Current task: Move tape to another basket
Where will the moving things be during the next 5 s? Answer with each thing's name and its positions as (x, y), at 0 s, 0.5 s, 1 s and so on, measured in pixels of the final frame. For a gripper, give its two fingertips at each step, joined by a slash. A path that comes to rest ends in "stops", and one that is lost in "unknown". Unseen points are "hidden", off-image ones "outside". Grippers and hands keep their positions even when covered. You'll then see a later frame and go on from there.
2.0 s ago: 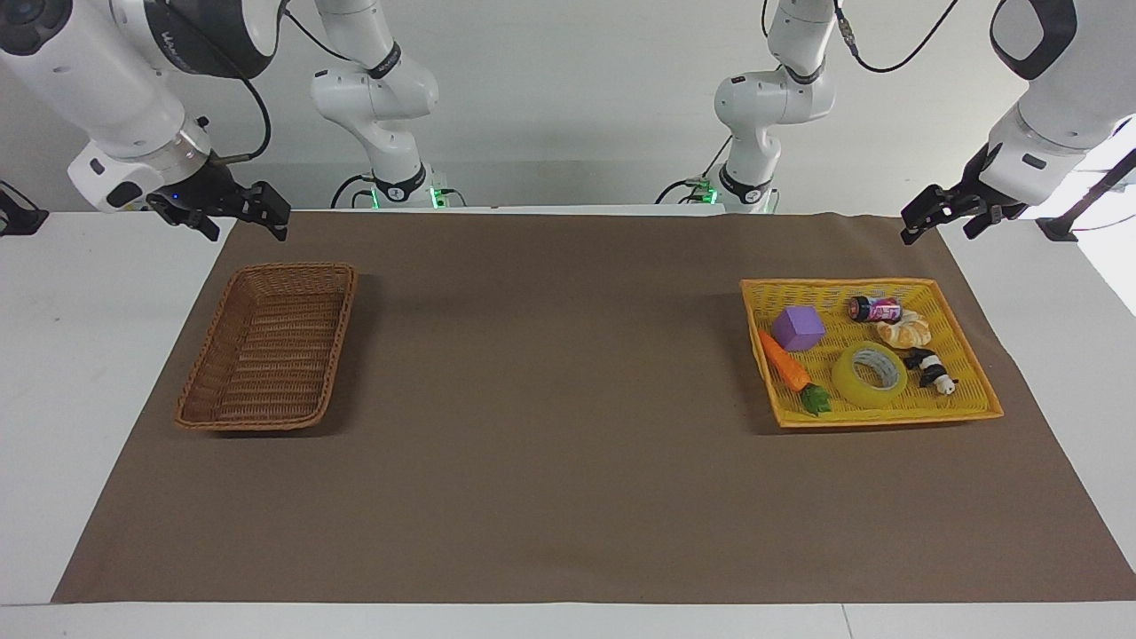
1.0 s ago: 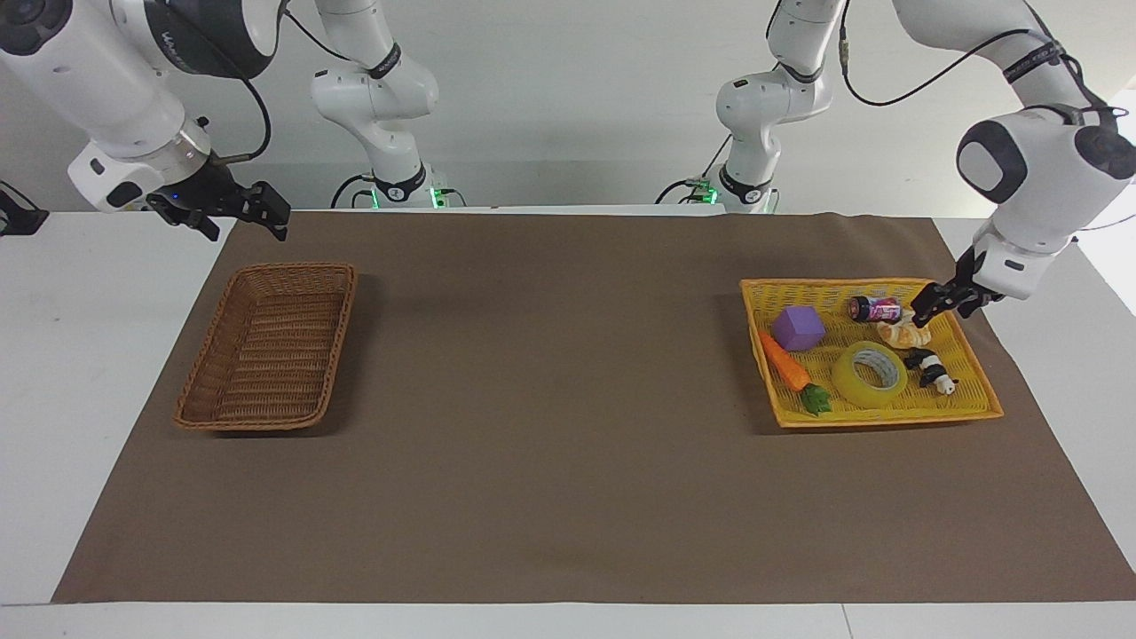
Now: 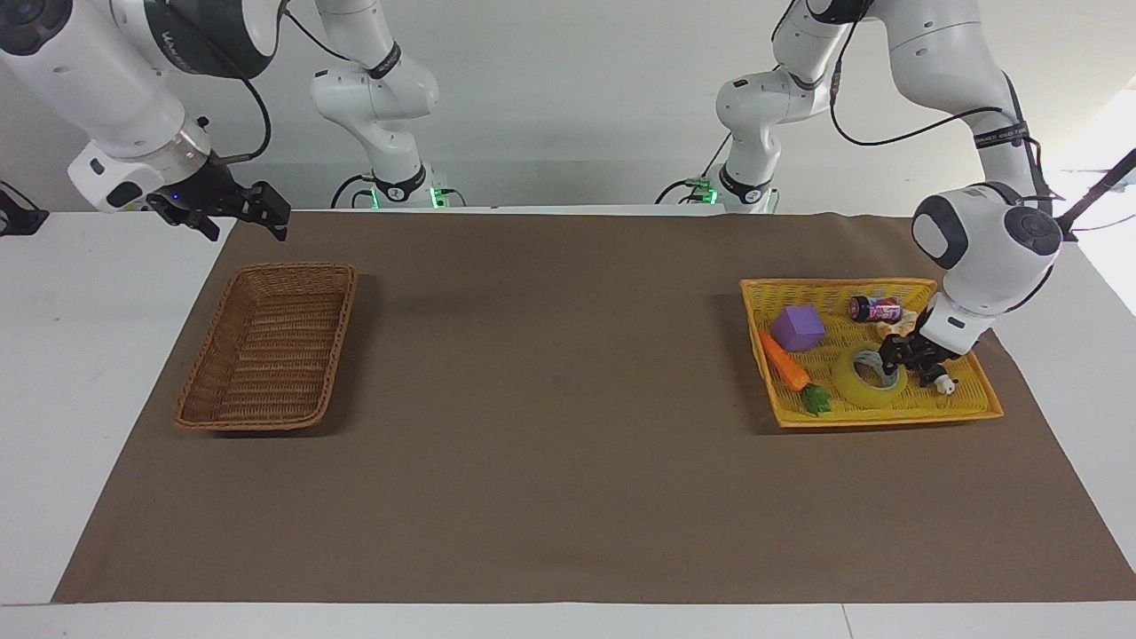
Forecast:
yellow tape roll: (870, 375) (870, 375) (870, 375) (867, 376) (839, 362) (693, 340) (667, 335) (674, 335) (683, 330) (697, 321) (699, 318)
robot's left gripper: (890, 371)/(925, 368) (890, 374)/(914, 372) (874, 381)/(895, 380) (885, 382)/(896, 381) (851, 371)/(861, 370) (683, 345)/(694, 345) (678, 344)/(688, 344) (687, 343)/(697, 342) (691, 338)/(701, 337) (712, 328)/(723, 328) (711, 327)/(722, 326)
robot's right gripper: (219, 236)/(281, 236) (219, 236)/(281, 236) (219, 236)/(281, 236) (219, 236)/(281, 236) (219, 236)/(281, 236) (216, 235)/(278, 236) (307, 281)/(353, 264) (527, 348)/(556, 329) (604, 341)/(633, 324) (630, 327)/(661, 307) (635, 324)/(667, 302)

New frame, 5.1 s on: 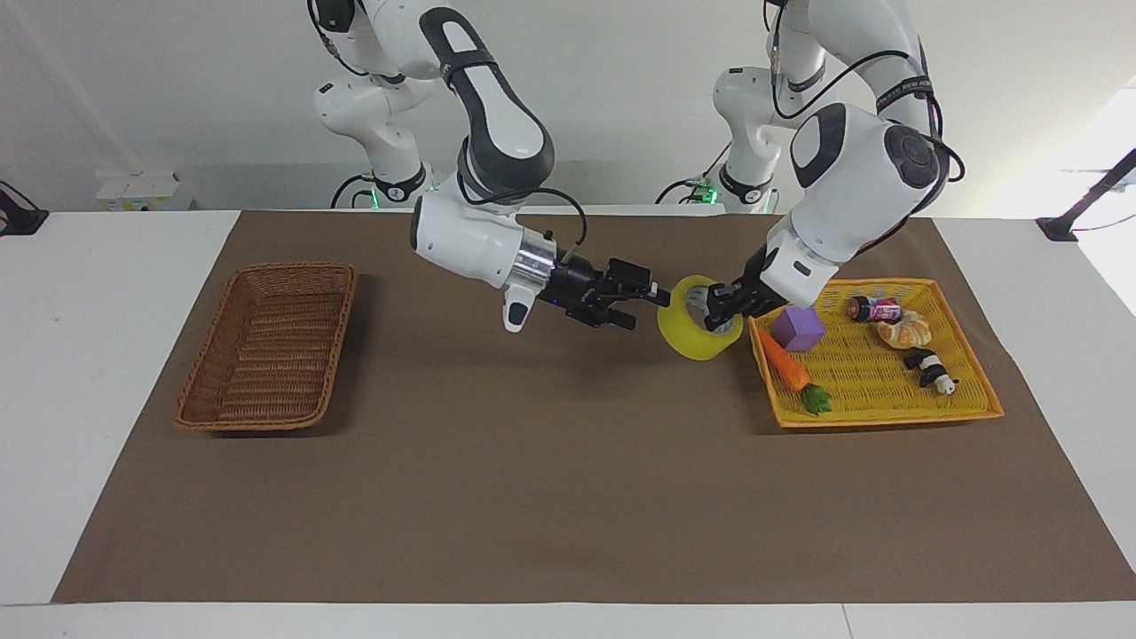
yellow tape roll: (699, 318) (699, 318) (694, 316) (694, 316) (687, 320) (634, 330) (434, 339) (276, 317) (286, 320) (277, 326) (266, 341)
robot's left gripper: (711, 327)/(722, 326) (710, 327)/(721, 326) (706, 325)/(717, 325) (705, 325)/(715, 324) (696, 311)/(728, 311) (791, 288)/(838, 284) (859, 287)/(912, 282) (881, 286)/(934, 280) (910, 286)/(960, 276) (925, 279)/(974, 267) (914, 253)/(969, 243)
robot's right gripper: (635, 323)/(667, 302) (643, 322)/(677, 299) (650, 318)/(685, 294) (663, 315)/(684, 300) (661, 318)/(682, 303) (623, 332)/(644, 318) (393, 346)/(407, 331) (244, 312)/(253, 297) (265, 323)/(277, 308) (242, 336)/(270, 310) (193, 310)/(244, 285)

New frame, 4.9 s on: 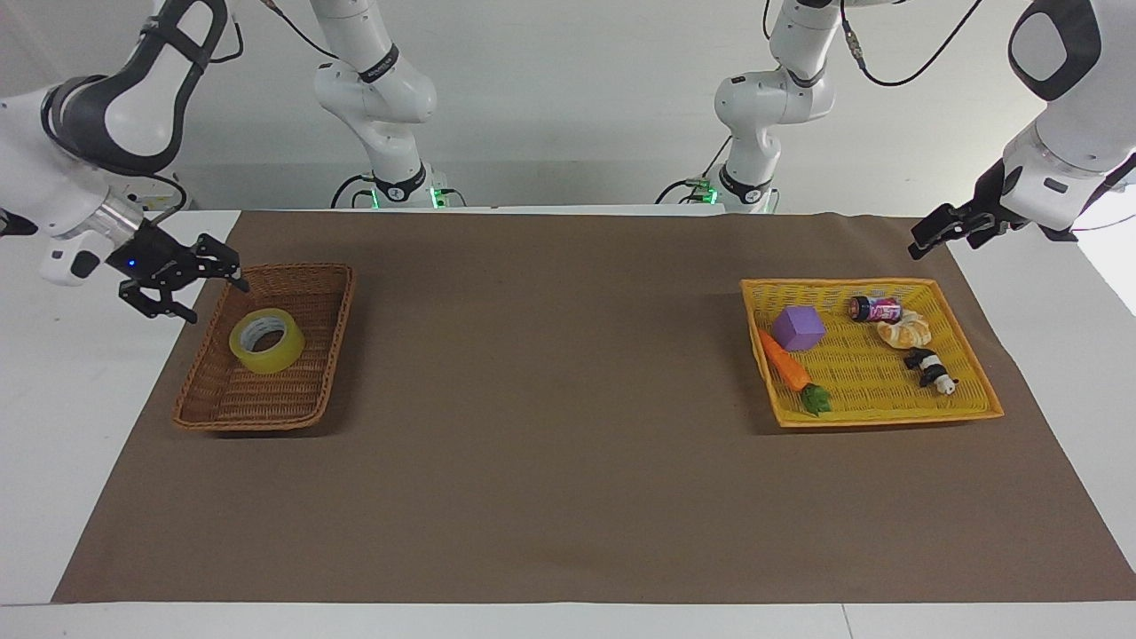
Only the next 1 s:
robot's left gripper: (918, 253)/(972, 242) (904, 250)/(959, 241) (891, 250)/(945, 242)
robot's right gripper: (198, 319)/(246, 290) (204, 247)/(264, 239) (182, 223)/(247, 221)

